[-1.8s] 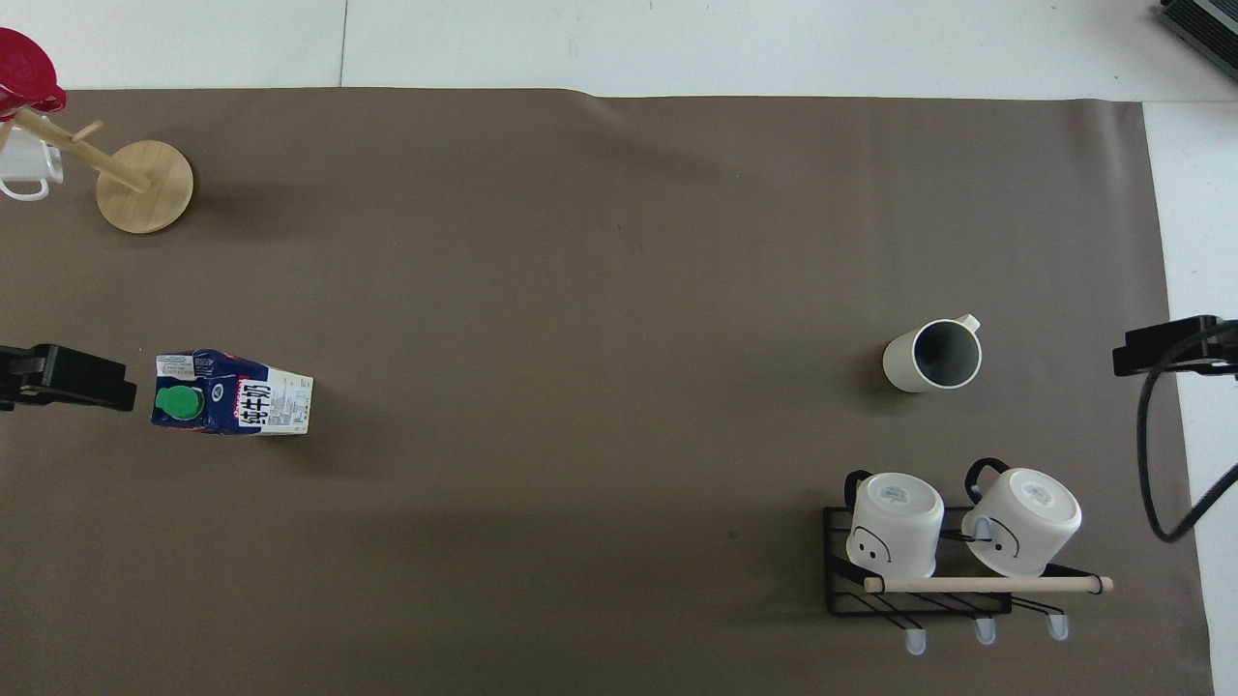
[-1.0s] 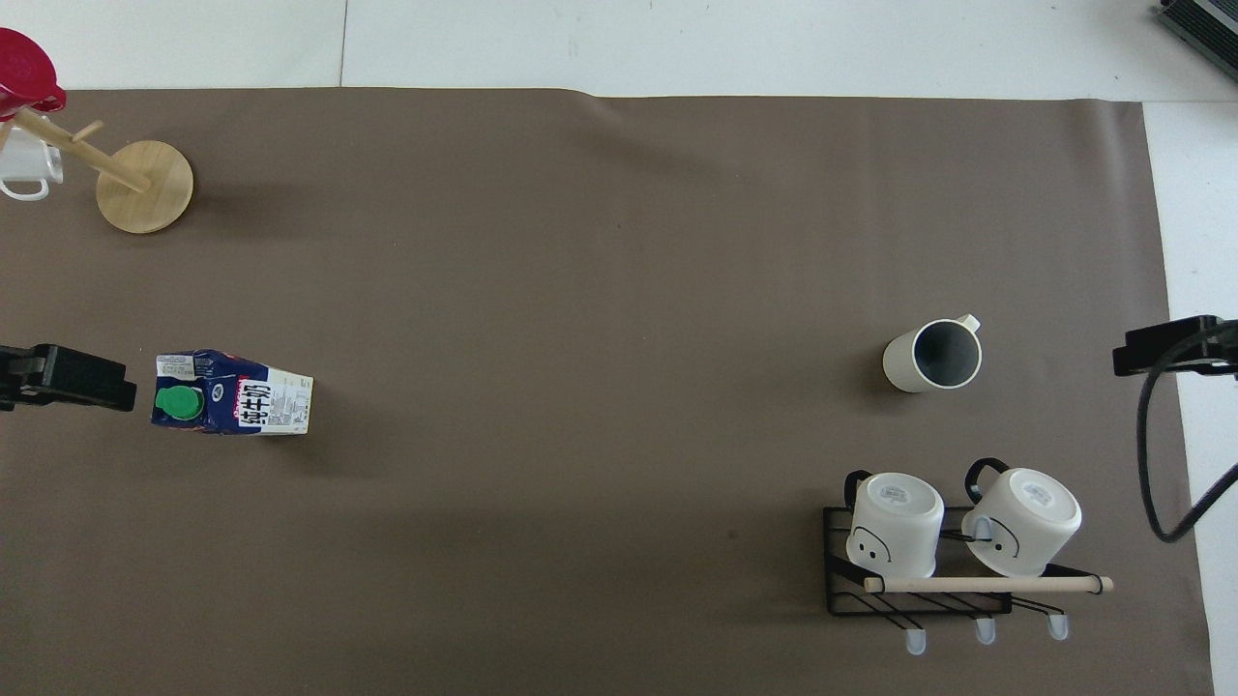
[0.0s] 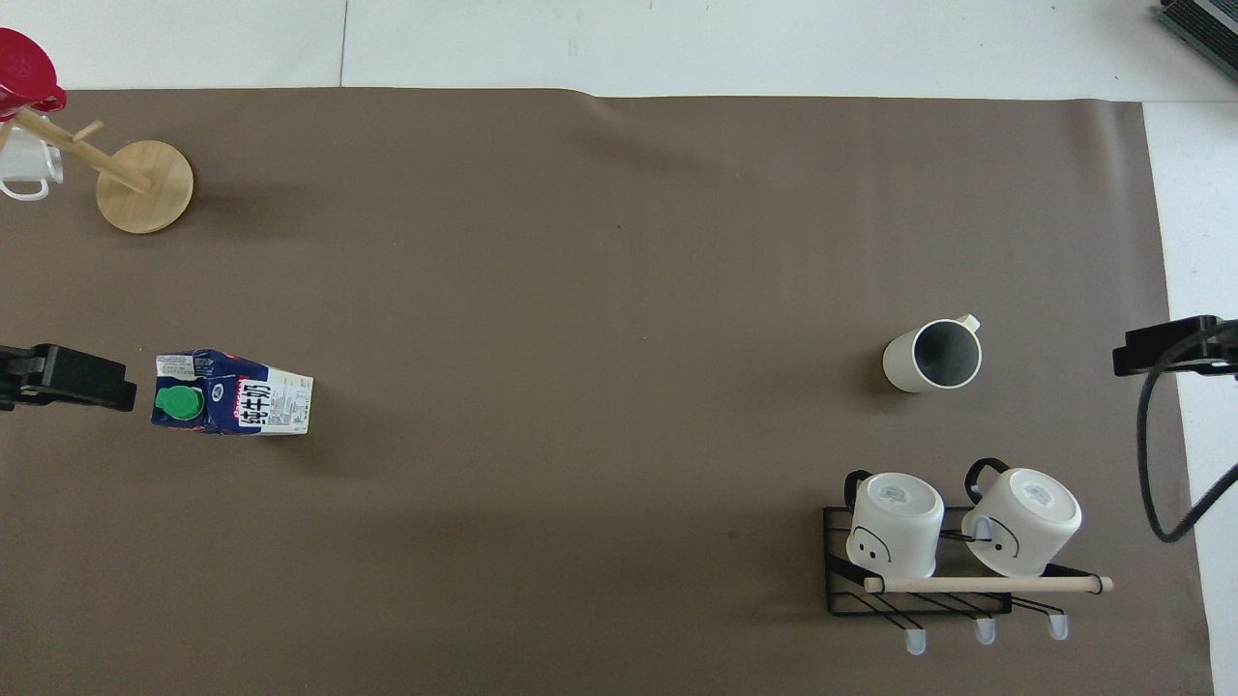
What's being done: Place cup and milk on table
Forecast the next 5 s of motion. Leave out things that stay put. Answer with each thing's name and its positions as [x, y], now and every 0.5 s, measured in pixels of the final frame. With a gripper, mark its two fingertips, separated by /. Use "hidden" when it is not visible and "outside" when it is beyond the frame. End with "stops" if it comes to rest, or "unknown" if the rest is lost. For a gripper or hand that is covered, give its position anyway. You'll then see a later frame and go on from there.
robot's right gripper: [1236, 365]/[1124, 361] [1236, 365]/[1124, 361] [1236, 366]/[1124, 362] [1236, 368]/[1124, 364] [1236, 369]/[1124, 365] [1220, 354]/[1110, 350] [1138, 344]/[1044, 341] [1056, 333]/[976, 331] [1043, 334]/[965, 332] [1019, 325]/[941, 326] [952, 321]/[880, 326]

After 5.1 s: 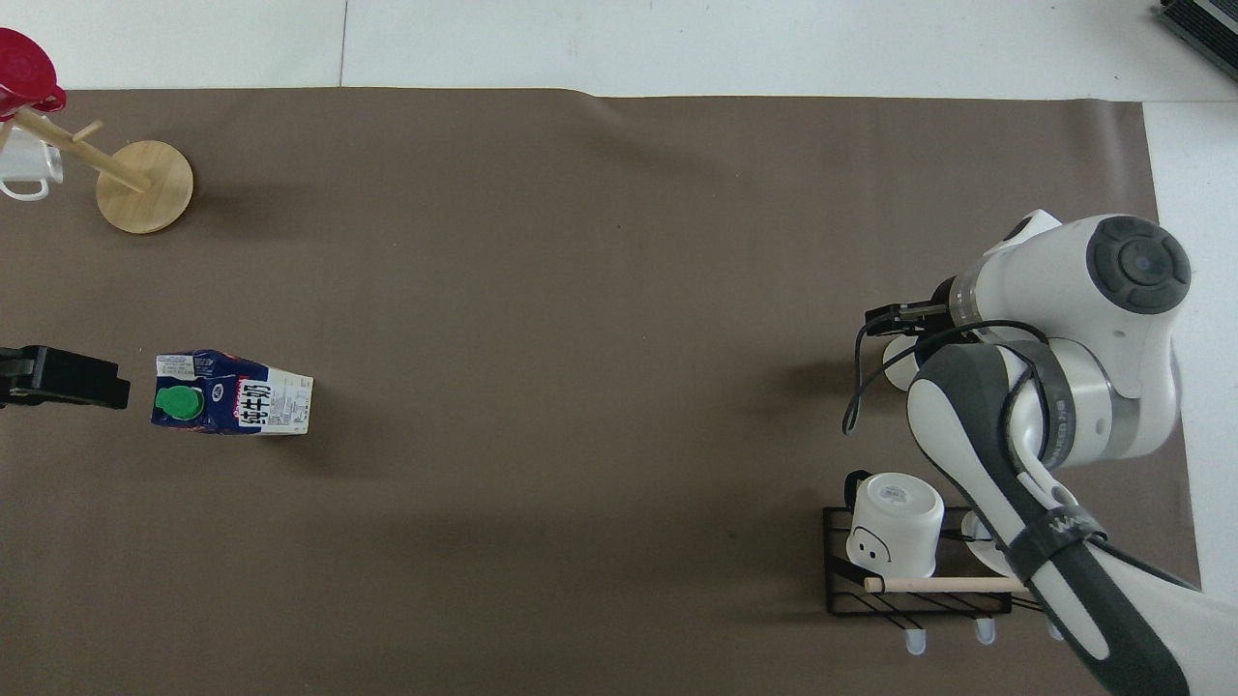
white cup with dark interior: [932, 356] [932, 356] [932, 356] [925, 338] [855, 329] [773, 337] hidden hidden hidden hidden hidden
blue milk carton: [232, 394] [232, 394] [232, 394] [232, 394] [232, 394] [232, 394] [232, 394] [233, 393] [230, 384] [246, 365] [339, 374]
robot's left gripper: [113, 393]/outside [127, 400]/[14, 400] [143, 394]/[33, 394] [171, 396]/[68, 396] [196, 391]/[99, 392] [220, 392]/[129, 393] [245, 394]/[161, 396] [241, 395]/[170, 390] [218, 382]/[180, 379] [229, 360]/[189, 359] [313, 364]/[273, 365]
robot's right gripper: [951, 321]/[878, 326] [943, 341]/[873, 346] [918, 340]/[884, 342] [900, 324]/[897, 323] [841, 298]/[837, 297] [757, 312]/[753, 310] [669, 339]/[665, 337] [624, 370]/[621, 368] [619, 369]/[616, 367] [635, 372]/[595, 352] [714, 335]/[639, 309]

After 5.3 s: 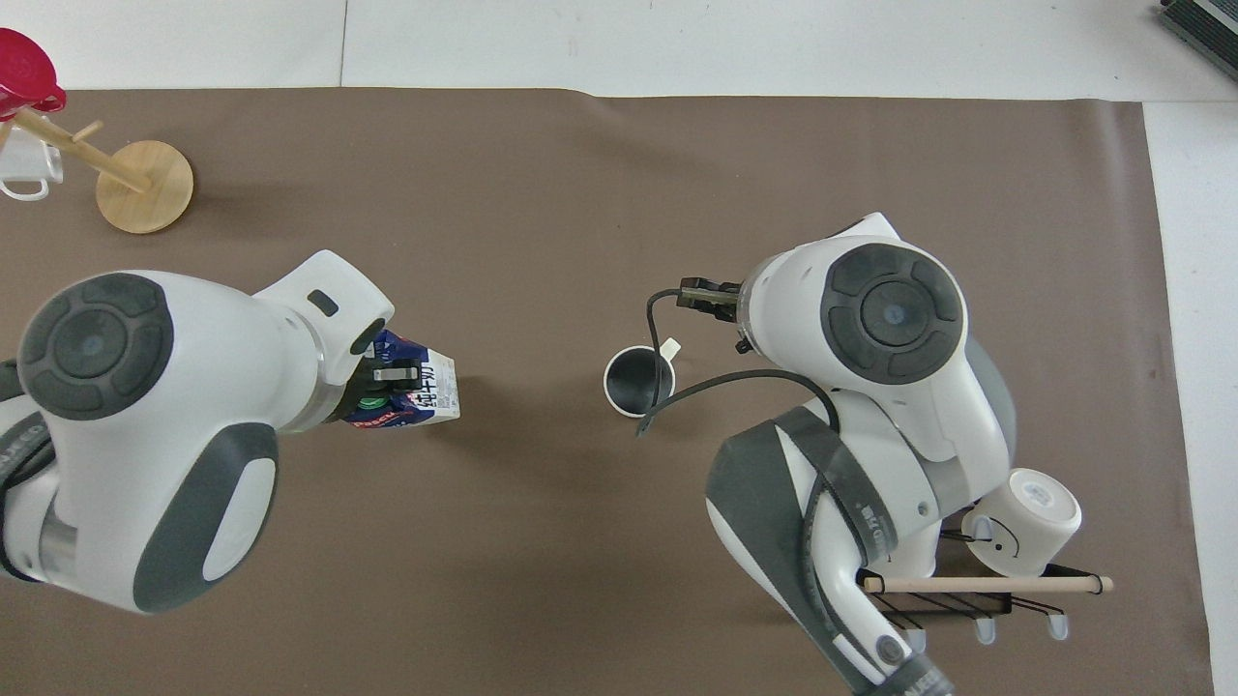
blue milk carton: [402, 381] [469, 390] [523, 393] stops
robot's left gripper: [399, 379]/[358, 382] [463, 386]/[423, 390] [524, 386]/[488, 390] [527, 388]/[493, 392] [529, 389]/[492, 394] [555, 385]/[473, 395] [458, 360]/[360, 366] [259, 324]/[148, 329] [170, 335]/[51, 346] [149, 346]/[28, 353] [130, 344]/[8, 354]
robot's right gripper: [790, 317]/[708, 298] [920, 324]/[830, 313] [1059, 365]/[962, 349] [1165, 389]/[1069, 373] [1221, 350]/[1118, 335] [1180, 328]/[1073, 320] outside/[1165, 339] outside/[1149, 358] stops

